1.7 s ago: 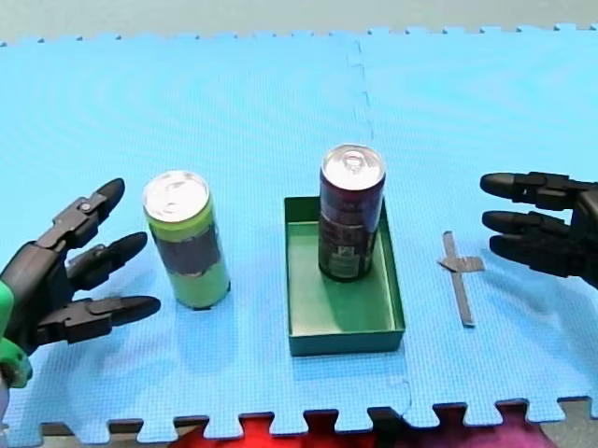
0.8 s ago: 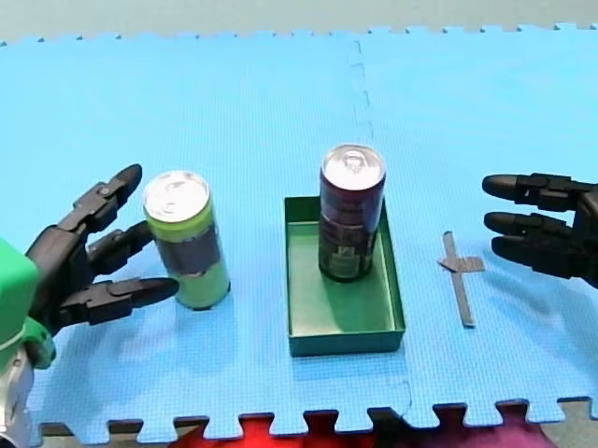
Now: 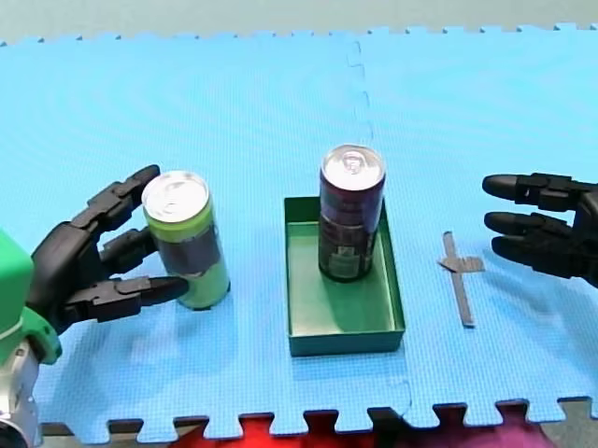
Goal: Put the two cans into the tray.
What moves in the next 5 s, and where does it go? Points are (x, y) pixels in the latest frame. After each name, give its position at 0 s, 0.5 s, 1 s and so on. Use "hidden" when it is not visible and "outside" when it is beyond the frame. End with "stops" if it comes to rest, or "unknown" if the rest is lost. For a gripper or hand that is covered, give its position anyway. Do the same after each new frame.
robot's left hand: (176, 242) (177, 243) (177, 239) (181, 235) (186, 232) (193, 233) (197, 232) (198, 233) (202, 233) stops

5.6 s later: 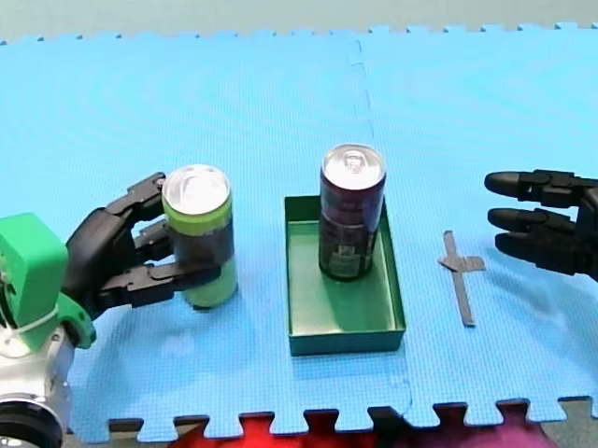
green can with gray tape: (201, 236) (216, 231) (213, 233) (209, 235) (210, 239) (217, 245) (224, 237) (239, 212) (259, 195) (279, 195) (294, 202)
robot's left hand: (214, 229) (239, 225) (236, 223) (234, 233) (238, 240) (246, 247) (256, 240) (269, 200) (294, 188) (306, 197) (327, 205)

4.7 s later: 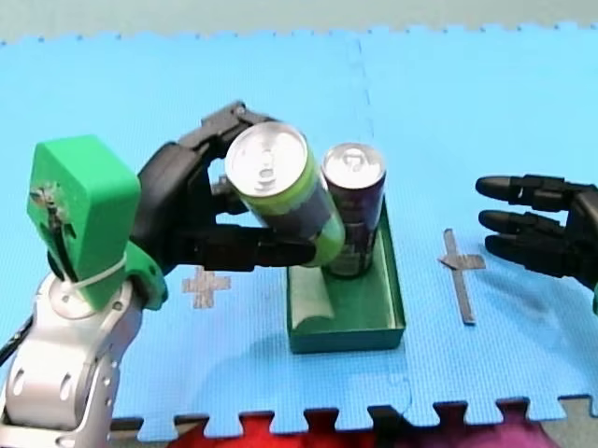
green can with gray tape: (285, 194) (299, 205) (307, 209) (309, 216) (309, 242) (304, 258) (304, 253) (306, 255) (307, 257) (314, 263) (313, 268)
robot's left hand: (317, 196) (329, 206) (338, 211) (338, 216) (331, 258) (333, 262) (332, 252) (330, 251) (334, 258) (337, 265) (334, 272)

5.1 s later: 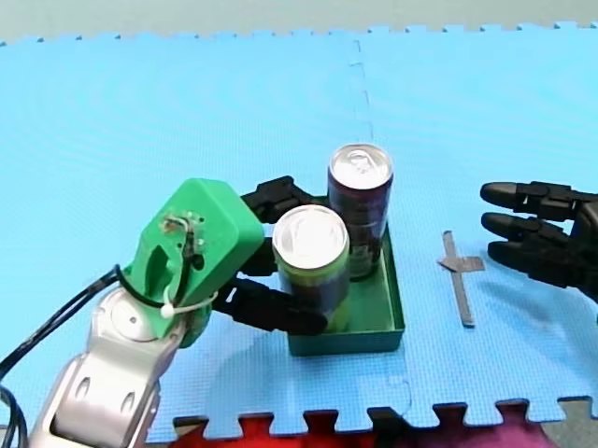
green can with gray tape: (313, 269) (311, 270) (314, 270) (327, 269) (332, 272) (337, 274) (335, 276) (329, 277) (324, 278) (324, 279) (328, 281)
robot's left hand: (333, 276) (332, 280) (332, 279) (350, 277) (360, 277) (355, 282) (349, 288) (348, 289) (342, 294) stops

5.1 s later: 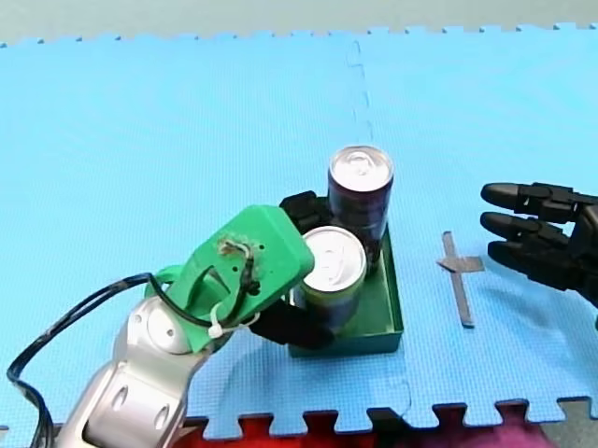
green can with gray tape: (329, 281) (332, 280) (338, 285) (362, 285) (379, 285) (377, 284) (373, 281) (369, 277) stops
robot's left hand: (342, 294) (342, 289) (338, 290) (339, 288) (339, 287) (339, 287) (301, 264) (252, 244) (248, 264) (240, 274) (199, 279)

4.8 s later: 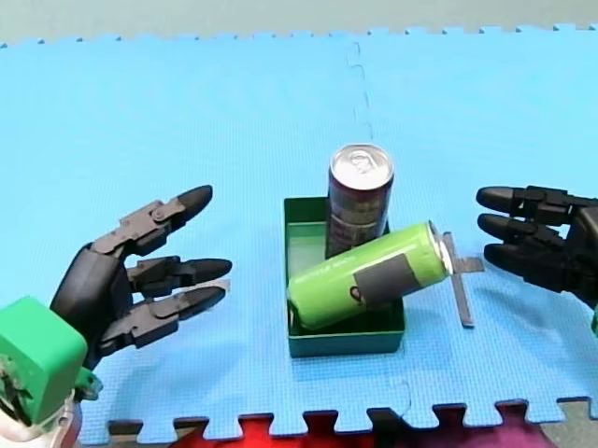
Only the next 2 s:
robot's left hand: (218, 275) (155, 296) (151, 303) (149, 317) (158, 315)
robot's right hand: (482, 227) (492, 230) (494, 233) (489, 239) (486, 242)

